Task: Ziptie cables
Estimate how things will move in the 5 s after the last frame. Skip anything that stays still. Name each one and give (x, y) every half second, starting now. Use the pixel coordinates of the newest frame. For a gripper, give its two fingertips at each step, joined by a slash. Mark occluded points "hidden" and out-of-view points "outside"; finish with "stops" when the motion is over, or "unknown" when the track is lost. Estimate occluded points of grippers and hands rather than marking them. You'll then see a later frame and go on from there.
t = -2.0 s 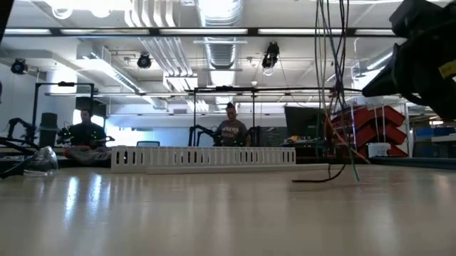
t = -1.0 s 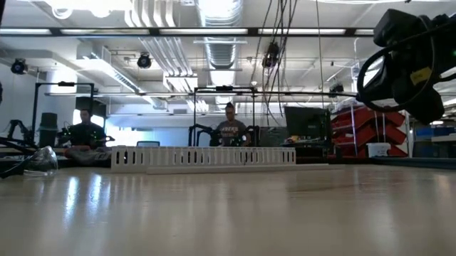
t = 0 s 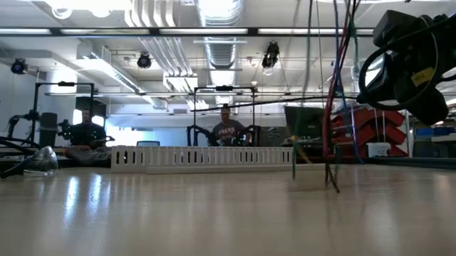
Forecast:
multicoloured cable bundle: (332, 82) (363, 64) (436, 112) (443, 141) (432, 129) (360, 129) (317, 151) (321, 166) (325, 174) (327, 178) (328, 180)
black zip tie: (276, 101) (276, 104) (276, 105) (280, 111) (284, 121) (281, 133) (284, 149) (289, 164) (286, 172) (280, 173) (277, 173)
left gripper: outside outside outside outside outside outside (295, 50)/(299, 46) (289, 66)/(293, 62) (285, 91)/(289, 87) (288, 113)/(294, 110) (270, 123)/(276, 120)
right gripper: (356, 97)/(358, 102) (356, 97)/(358, 102) (356, 97)/(359, 102) (358, 99)/(360, 104) (365, 105)/(367, 110) (365, 112)/(367, 116) (367, 124)/(370, 128) (370, 141)/(373, 145) (368, 152)/(372, 156) (364, 150)/(368, 155) (359, 145)/(363, 150)

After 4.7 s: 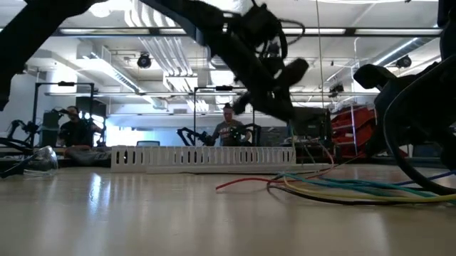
left gripper: (289, 122)/(296, 119) (257, 123)/(262, 121) (225, 124)/(228, 123) (169, 167)/(173, 165) (171, 174)/(175, 171) (294, 115)/(300, 110) (334, 124)/(339, 119) (345, 153)/(351, 149) (345, 158)/(351, 154) (342, 157)/(347, 154) (341, 156)/(346, 152)
right gripper: (363, 149)/(366, 154) (357, 142)/(361, 147) (352, 134)/(355, 139) (349, 134)/(353, 138) (349, 134)/(352, 138) (344, 127)/(348, 132) (343, 126)/(347, 130) (343, 126)/(347, 130) (345, 121)/(347, 131) (347, 116)/(346, 131) (351, 107)/(352, 125)

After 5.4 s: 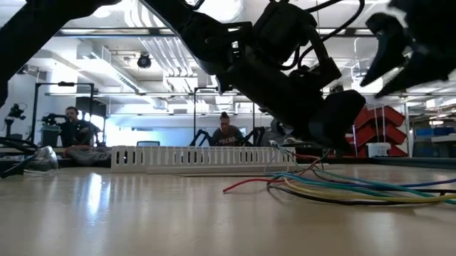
black zip tie: (274, 174) (284, 171) (286, 169) (288, 169) (293, 169) (292, 169) (292, 169) (294, 169) (294, 169) (293, 169) (297, 166)
left gripper: (347, 153)/(352, 149) (351, 134)/(356, 131) (351, 132)/(356, 128) (353, 130)/(357, 127) (354, 131)/(358, 128) (354, 130)/(358, 127) (353, 132)/(358, 128) (353, 132)/(358, 128) (354, 132)/(358, 129) (357, 128)/(361, 124) (356, 126)/(361, 123)
right gripper: (360, 86)/(375, 97) (360, 94)/(363, 97) (356, 108)/(358, 112) (347, 110)/(350, 115) (345, 108)/(347, 114) (340, 100)/(342, 106) (336, 100)/(338, 106) (336, 100)/(338, 106) (340, 108)/(342, 114) (341, 104)/(343, 110) (339, 98)/(341, 104)

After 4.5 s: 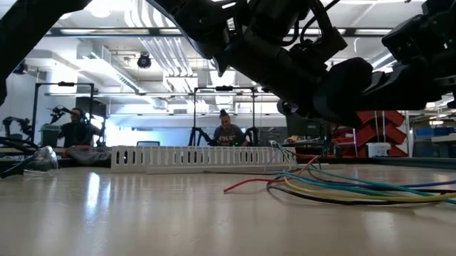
multicoloured cable bundle: (330, 182) (330, 182) (329, 182) (329, 182) (329, 182) (329, 182) (329, 182) (329, 182) (321, 182) (313, 183) (313, 183)
black zip tie: (293, 169) (297, 166) (302, 164) (305, 163) (307, 161) (311, 158) (312, 158) (309, 155) (302, 151) (305, 161) (311, 168)
left gripper: (357, 128)/(361, 124) (356, 126)/(361, 123) (356, 125)/(361, 121) (355, 127)/(360, 122) (351, 127)/(356, 122) (348, 127)/(353, 123) (347, 128)/(351, 124) (338, 124)/(343, 120) (322, 105)/(327, 100) (292, 111)/(297, 107) (244, 138)/(248, 135)
right gripper: (341, 104)/(343, 110) (339, 98)/(341, 104) (336, 93)/(339, 99) (333, 87)/(335, 92) (331, 82)/(333, 88) (329, 82)/(331, 87) (325, 80)/(327, 86) (324, 81)/(326, 86) (325, 80)/(328, 86) (333, 96)/(338, 101) (351, 105)/(356, 110)

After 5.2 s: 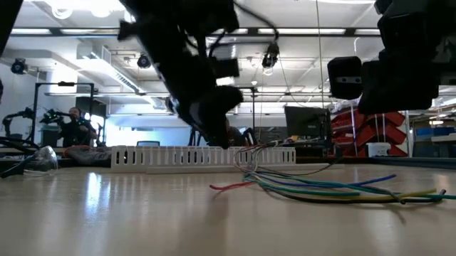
multicoloured cable bundle: (313, 183) (317, 183) (319, 186) (318, 186) (316, 186) (314, 187) (312, 188) (316, 191) (324, 199) (328, 206) (327, 206)
black zip tie: (313, 171) (315, 171) (316, 170) (316, 170) (316, 170) (316, 170) (316, 171) (325, 172) (347, 176) (368, 179) (363, 181)
white duct cover strip: (244, 169) (253, 169) (252, 170) (252, 170) (252, 170) (252, 170) (252, 170) (254, 170) stops
left gripper: (224, 149)/(229, 146) (241, 167)/(246, 165) (268, 151)/(273, 147) (276, 145)/(281, 141) (273, 144)/(278, 140) (270, 142)/(275, 139) (267, 141)/(272, 138) (269, 175)/(274, 172) (302, 179)/(309, 173) (301, 178)/(309, 172) (271, 178)/(277, 174)
right gripper: (358, 109)/(363, 113) (348, 119)/(353, 124) (341, 122)/(347, 126) (341, 122)/(347, 126) (341, 122)/(347, 126) (341, 122)/(347, 126) (341, 122)/(347, 126) (363, 132)/(369, 135) (401, 136)/(408, 137) (438, 139)/(445, 139) (442, 137)/(449, 138)

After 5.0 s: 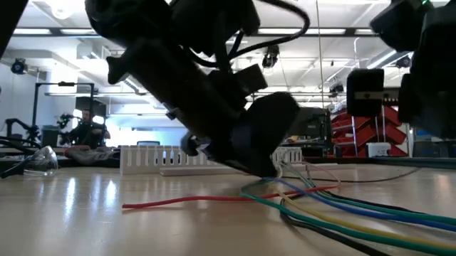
black zip tie: (363, 181) (347, 180) (330, 180) (313, 180) (313, 180) (312, 180) (312, 180) (312, 181) (315, 181) (319, 181) (321, 181)
left gripper: (271, 178)/(277, 174) (236, 179)/(242, 174) (202, 179)/(208, 175) (167, 179)/(173, 175) (187, 172)/(199, 158) (206, 165)/(225, 141) (215, 168)/(234, 145) (221, 173)/(238, 156) (230, 166)/(242, 155) (239, 156)/(245, 150) (244, 151)/(249, 147)
right gripper: (442, 137)/(449, 138) (427, 154)/(436, 155) (413, 170)/(422, 173) (398, 187)/(409, 190) (402, 185)/(412, 188) (405, 183)/(415, 186) (400, 177)/(409, 180) (392, 170)/(401, 172) (390, 168)/(399, 170) stops

